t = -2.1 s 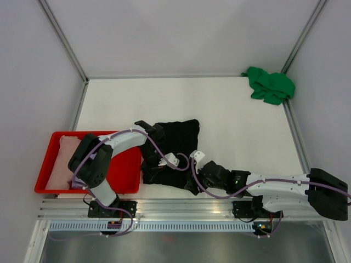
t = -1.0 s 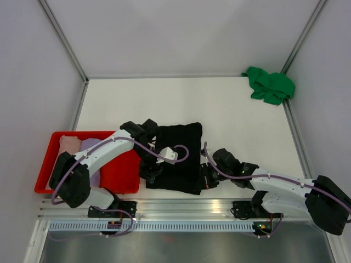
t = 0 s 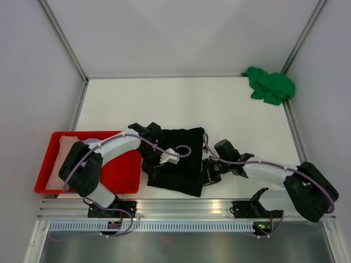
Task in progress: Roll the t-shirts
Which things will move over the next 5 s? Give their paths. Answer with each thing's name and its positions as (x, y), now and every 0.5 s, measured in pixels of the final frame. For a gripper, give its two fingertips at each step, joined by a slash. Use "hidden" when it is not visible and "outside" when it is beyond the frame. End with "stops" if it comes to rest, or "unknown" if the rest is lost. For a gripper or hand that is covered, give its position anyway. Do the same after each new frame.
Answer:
black t-shirt: (177, 161) (176, 158) (175, 158) (175, 158) (175, 158) (175, 158) (175, 157) (176, 157) (176, 154) (178, 153) (177, 157)
robot's left gripper: (155, 178)/(155, 178) (153, 177)/(153, 177) (153, 175)/(153, 176) (154, 156)/(154, 168) (154, 174)/(151, 187) (156, 170)/(154, 181) (156, 170)/(155, 180) (157, 166)/(156, 178) (159, 168)/(157, 183) (157, 168)/(156, 182) (158, 171)/(158, 171)
robot's right gripper: (197, 186)/(197, 186) (204, 168)/(204, 168) (189, 177)/(189, 177) (190, 173)/(190, 173) (191, 174)/(191, 174) (192, 172)/(194, 172) (191, 172)/(198, 171) (191, 178)/(191, 178) (194, 172)/(194, 172) (195, 171)/(195, 171) (196, 163)/(200, 165)

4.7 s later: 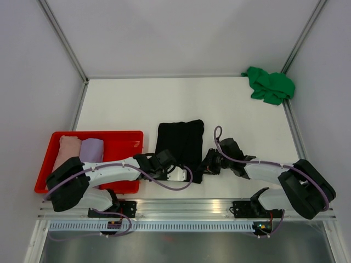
black t-shirt: (179, 152) (174, 161) (171, 166) (171, 167) (171, 167) (176, 171) (180, 172) (184, 168) (183, 164) (182, 163) (183, 159)
robot's left gripper: (158, 172)/(158, 173) (156, 172)/(156, 172) (149, 185)/(149, 185) (148, 184)/(148, 184) (148, 184)/(148, 184) (152, 178)/(148, 185) (156, 177)/(153, 187) (162, 170)/(162, 170) (162, 168)/(162, 168) (161, 167)/(161, 167) (161, 144)/(163, 154)
robot's right gripper: (196, 170)/(197, 171) (197, 162)/(204, 160) (186, 187)/(191, 177) (186, 196)/(191, 186) (189, 190)/(189, 190) (191, 199)/(191, 199) (196, 197)/(196, 197) (200, 186)/(202, 187) (199, 166)/(207, 163) (197, 175)/(199, 174) (201, 170)/(201, 170)

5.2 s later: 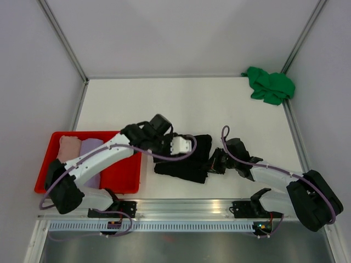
black t-shirt: (183, 157) (185, 155) (186, 155) (187, 155) (187, 152) (177, 162) (175, 166) (173, 167) (171, 167) (176, 170) (185, 169)
robot's left gripper: (168, 148)/(168, 160) (163, 159)/(161, 172) (168, 152)/(165, 167) (167, 156)/(163, 170) (167, 160)/(167, 160) (158, 169)/(158, 169) (156, 172)/(156, 172) (155, 172)/(155, 172) (154, 171)/(154, 171) (156, 166)/(153, 173) (160, 161)/(157, 171)
robot's right gripper: (201, 169)/(201, 169) (200, 167)/(200, 167) (200, 168)/(200, 168) (200, 168)/(200, 168) (200, 165)/(203, 166) (200, 165)/(206, 162) (187, 179)/(194, 169) (186, 180)/(193, 170) (186, 183)/(193, 174) (190, 183)/(190, 183) (199, 184)/(199, 184)

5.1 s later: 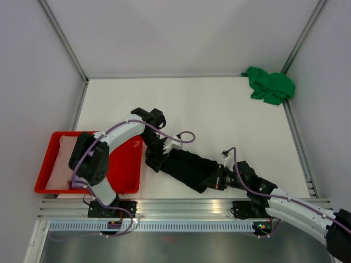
black t-shirt: (186, 169) (188, 170) (185, 174) (188, 171) (191, 168) (192, 168) (195, 166) (186, 169) (178, 173) stops
robot's left gripper: (161, 161)/(158, 172) (164, 166)/(164, 166) (159, 173)/(159, 174) (161, 145)/(164, 158) (178, 154)/(171, 172) (184, 148)/(176, 164) (181, 157)/(179, 159) (167, 164)/(166, 166) (162, 171)/(161, 173) stops
robot's right gripper: (200, 184)/(200, 184) (201, 187)/(201, 187) (201, 188)/(201, 188) (205, 184)/(205, 184) (206, 180)/(206, 180) (206, 181)/(206, 181) (207, 179)/(207, 179) (209, 156)/(214, 156) (193, 175)/(201, 167) (189, 184)/(200, 172) (195, 179)/(195, 179)

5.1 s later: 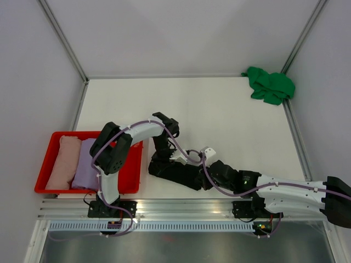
black t-shirt: (177, 174) (182, 173) (187, 173) (191, 173) (193, 174) (194, 173) (195, 172) (190, 163) (177, 139) (145, 129) (106, 141)
robot's left gripper: (162, 171)/(159, 175) (169, 155)/(163, 169) (186, 155)/(178, 172) (192, 155)/(184, 171) (195, 159)/(185, 174) (196, 160)/(187, 173) (195, 162)/(189, 170) (188, 159)/(187, 167) (175, 137)/(179, 143) (129, 123)/(137, 127) (96, 148)/(104, 146)
robot's right gripper: (195, 179)/(195, 179) (199, 183)/(199, 183) (201, 179)/(201, 179) (202, 179)/(202, 179) (205, 183)/(205, 183) (206, 183)/(206, 183) (205, 179)/(214, 183) (216, 170)/(228, 174) (218, 167)/(231, 170) (211, 157)/(224, 160) (208, 150)/(221, 152)

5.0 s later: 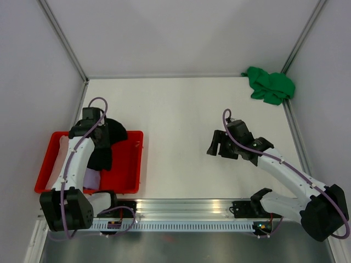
black t-shirt: (106, 141) (103, 146) (124, 151) (127, 155) (128, 157) stops
robot's left gripper: (98, 147)/(106, 146) (95, 151)/(103, 149) (120, 151)/(127, 152) (123, 155)/(134, 156) (126, 158)/(135, 157) (121, 160)/(138, 159) (109, 142)/(120, 140) (106, 146)/(111, 146) (114, 146)/(119, 146) (119, 146)/(125, 146) (108, 141)/(116, 141)
robot's right gripper: (208, 152)/(221, 154) (207, 148)/(221, 149) (210, 150)/(224, 152) (214, 150)/(229, 152) (213, 146)/(228, 148) (195, 139)/(210, 139) (189, 134)/(192, 133) (152, 143)/(153, 142) (145, 146)/(145, 146) stops

